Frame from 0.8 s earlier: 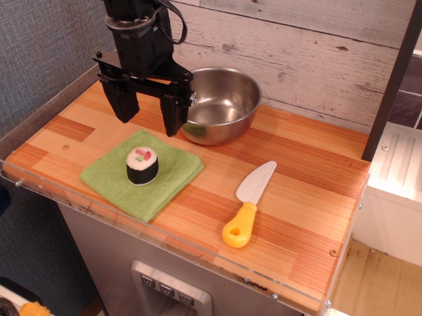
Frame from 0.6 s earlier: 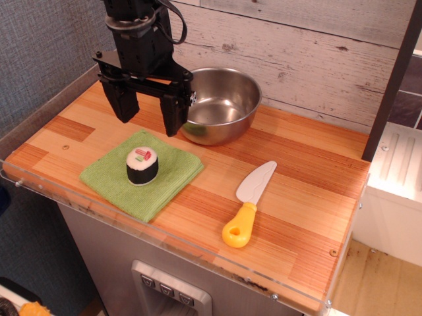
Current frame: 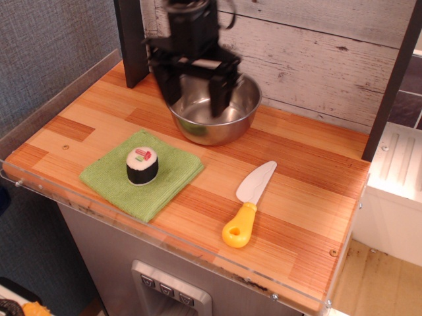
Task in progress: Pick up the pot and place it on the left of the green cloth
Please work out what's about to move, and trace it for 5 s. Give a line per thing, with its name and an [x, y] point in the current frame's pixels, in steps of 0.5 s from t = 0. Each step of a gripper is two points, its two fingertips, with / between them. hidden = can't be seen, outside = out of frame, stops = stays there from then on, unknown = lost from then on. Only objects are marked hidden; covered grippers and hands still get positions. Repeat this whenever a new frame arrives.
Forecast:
silver metal pot: [214, 106] [214, 106] [214, 106] [201, 113] [159, 85] [63, 90] [42, 110] [50, 120] [58, 125] stops
black robot gripper: [173, 103]/[217, 115] [205, 110]/[247, 123] [224, 128]/[253, 142] [229, 138]/[241, 143] [194, 104]/[202, 108] [103, 104]/[112, 108] [81, 124]/[89, 128] [89, 136]/[96, 140] [93, 139]/[106, 143] [93, 123]/[122, 131] [98, 99]/[142, 111]

